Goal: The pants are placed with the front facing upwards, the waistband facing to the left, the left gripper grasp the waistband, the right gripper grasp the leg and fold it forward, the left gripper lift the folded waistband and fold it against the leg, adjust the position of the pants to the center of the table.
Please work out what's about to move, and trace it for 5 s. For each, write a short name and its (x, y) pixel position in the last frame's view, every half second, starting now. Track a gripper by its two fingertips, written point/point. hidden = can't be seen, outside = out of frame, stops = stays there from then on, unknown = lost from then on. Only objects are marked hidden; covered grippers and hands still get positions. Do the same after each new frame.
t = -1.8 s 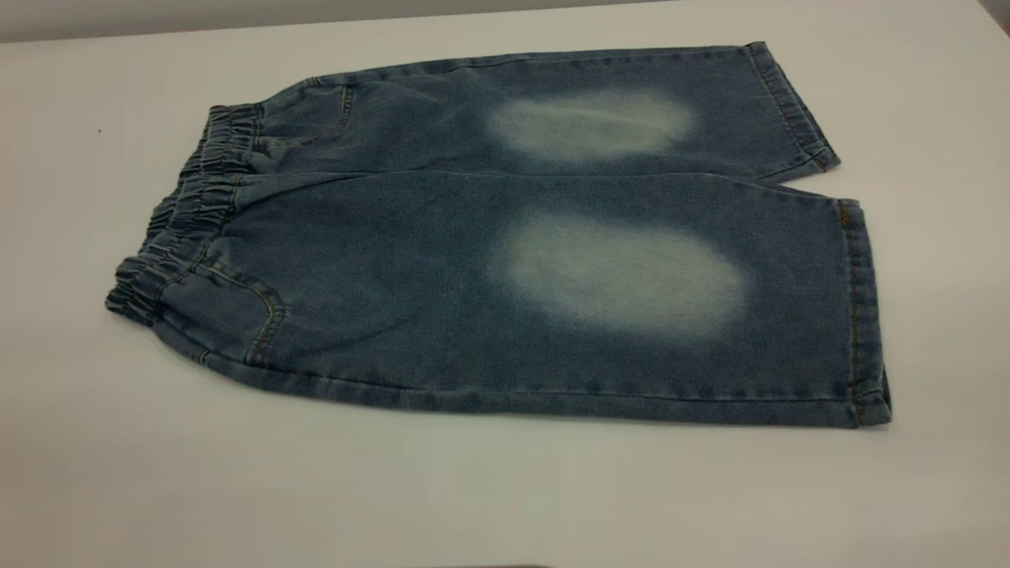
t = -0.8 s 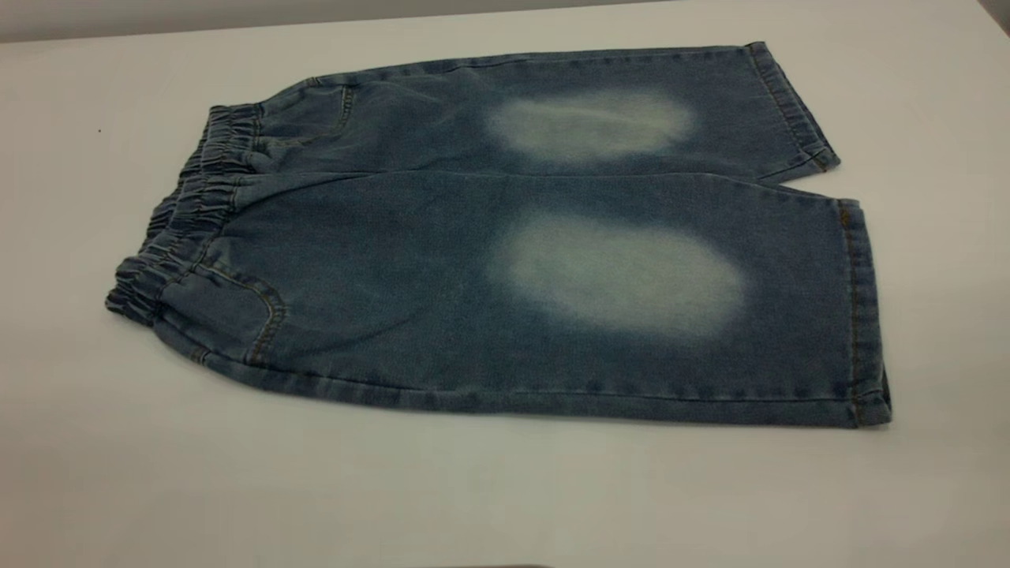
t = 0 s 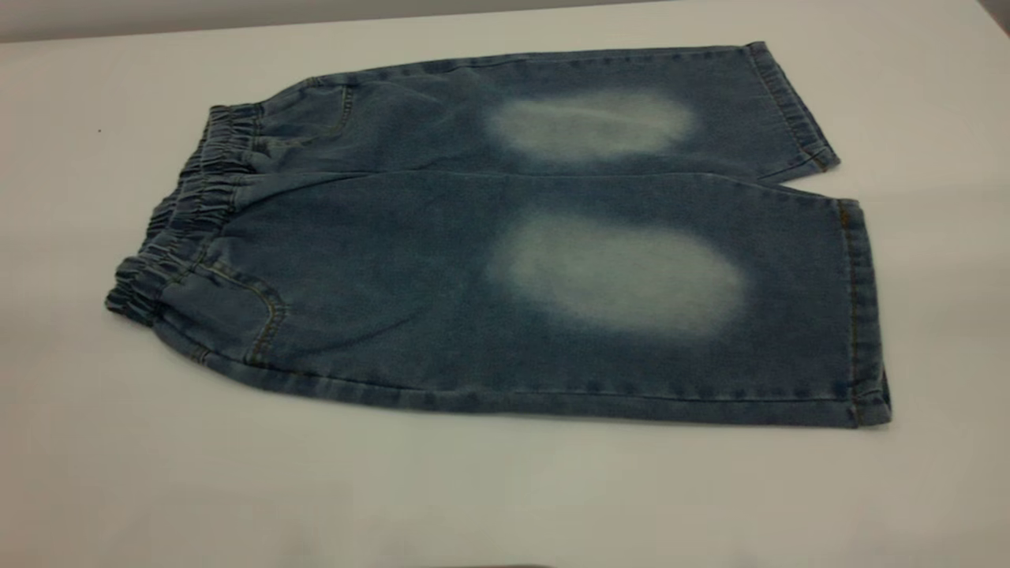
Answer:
blue denim pants: (518, 235) (518, 235) (518, 235) (518, 235) (518, 235) (519, 234) (521, 234) (520, 233) (516, 230) (501, 225) (464, 207)
robot's left gripper: outside outside (16, 229)/(91, 212) (84, 301)/(152, 280) (133, 334)/(197, 313) (172, 316)/(181, 312) (167, 283)/(176, 280) (167, 284)/(176, 280) (167, 286)/(176, 283) (163, 306)/(172, 303) (134, 213)/(143, 209)
robot's right gripper: outside (961, 137)/outside (805, 109)/(868, 140) (803, 114)/(866, 144) (803, 114)/(866, 144) (787, 221)/(850, 252) (787, 363)/(854, 395) (794, 418)/(862, 449) (765, 338)/(818, 369) (762, 328)/(765, 330) (671, 104)/(673, 108)

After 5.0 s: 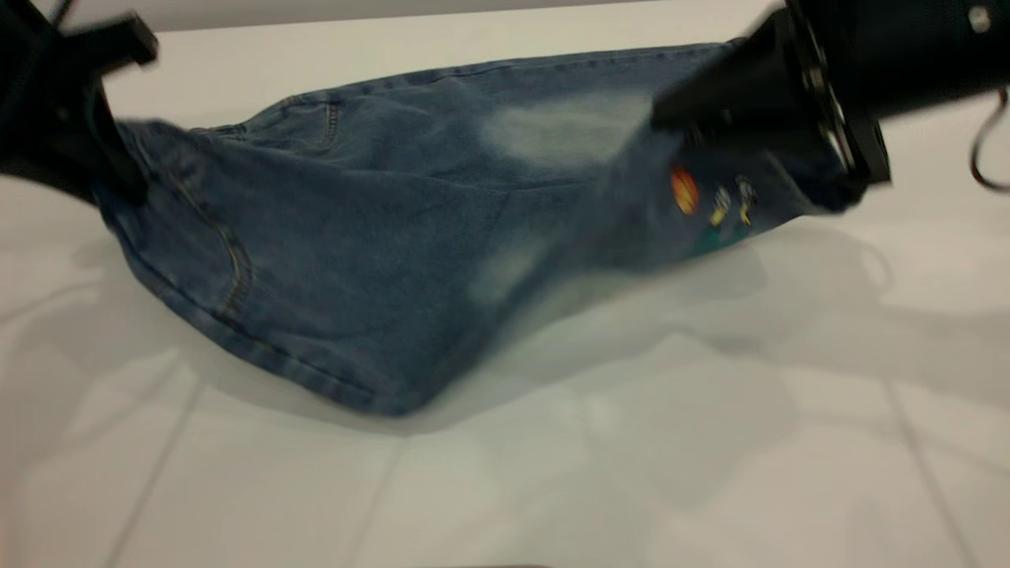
blue denim pants: (464, 207) (461, 138) (454, 123) (448, 107) (445, 104) (443, 104) (444, 108) stops
robot's left gripper: (134, 213)/(143, 209) (132, 56)/(140, 49) (159, 110)/(163, 102) (170, 40)/(172, 31) (158, 97)/(159, 89) (179, 80)/(183, 71) (165, 89)/(194, 54) (154, 54)/(202, 22) (116, 102)/(163, 68) (100, 181)/(150, 148) (124, 199)/(170, 165)
robot's right gripper: (671, 104)/(673, 108) outside (663, 24)/(665, 27) outside outside outside (730, 12)/(739, 36) outside outside/(689, 8) stops

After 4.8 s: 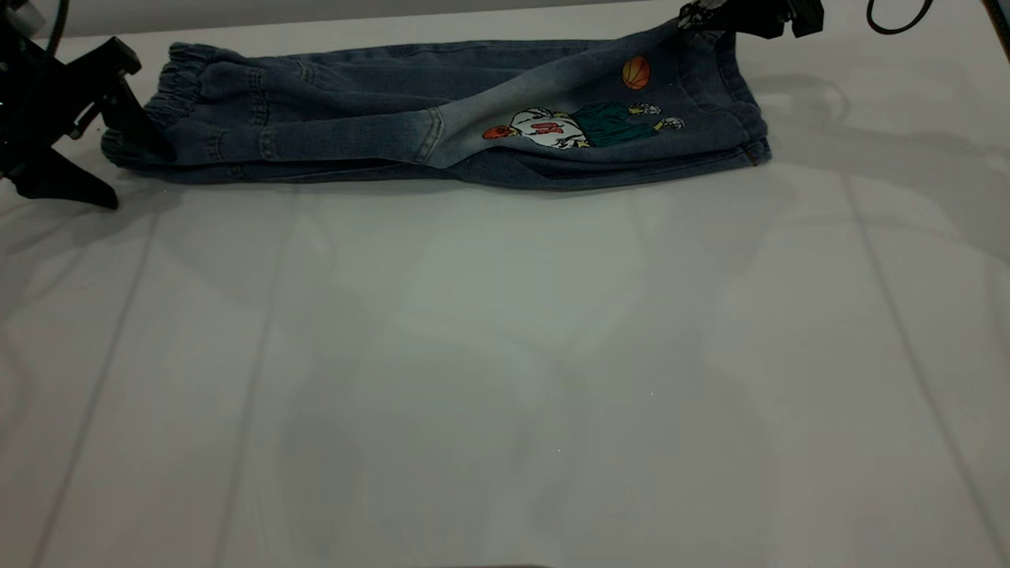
blue denim pants: (448, 114) (448, 114) (450, 112) (459, 107) (465, 103) (479, 101) (502, 105) (535, 110) (570, 117) (584, 123) (590, 124)
robot's left gripper: (115, 201)/(162, 167) (125, 186)/(171, 152) (138, 193)/(179, 157) (180, 168)/(190, 157) (182, 91)/(186, 86) outside outside outside outside (660, 59)/(685, 57) outside
robot's right gripper: outside/(692, 12) outside/(693, 12) outside/(698, 20) outside/(688, 23) outside/(607, 17) (489, 26)/(528, 54) (494, 16)/(533, 42) outside outside outside outside

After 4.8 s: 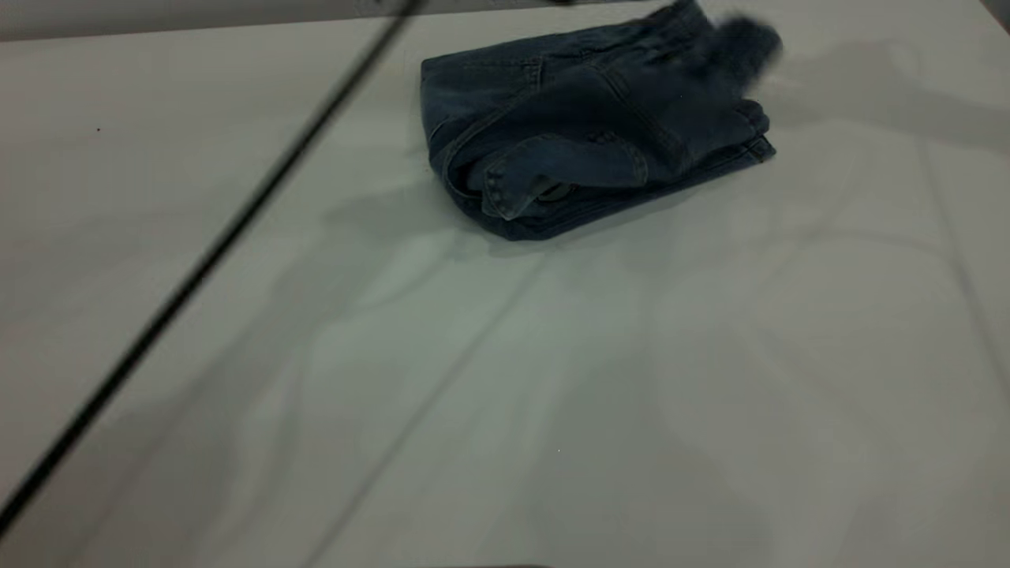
blue denim pants: (589, 123) (592, 125) (593, 126) (594, 135) (578, 174) (567, 187) stops
robot's right gripper: outside outside (574, 58)/(623, 39) (592, 167)/(633, 156) (559, 227)/(607, 230) (537, 115)/(587, 118) outside outside stops

